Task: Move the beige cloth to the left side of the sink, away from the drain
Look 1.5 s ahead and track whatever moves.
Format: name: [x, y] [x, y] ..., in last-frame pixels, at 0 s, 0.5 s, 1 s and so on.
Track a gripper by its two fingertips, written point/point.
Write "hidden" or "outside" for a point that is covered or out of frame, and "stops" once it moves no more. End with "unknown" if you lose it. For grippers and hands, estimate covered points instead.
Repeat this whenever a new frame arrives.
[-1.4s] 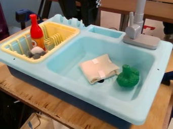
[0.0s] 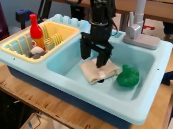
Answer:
beige cloth: [99, 69] [96, 71] [87, 74] [79, 76]
black robot gripper: [85, 58]/[99, 67] [84, 64]/[98, 74] [75, 71]/[89, 81] [61, 74]/[77, 84]

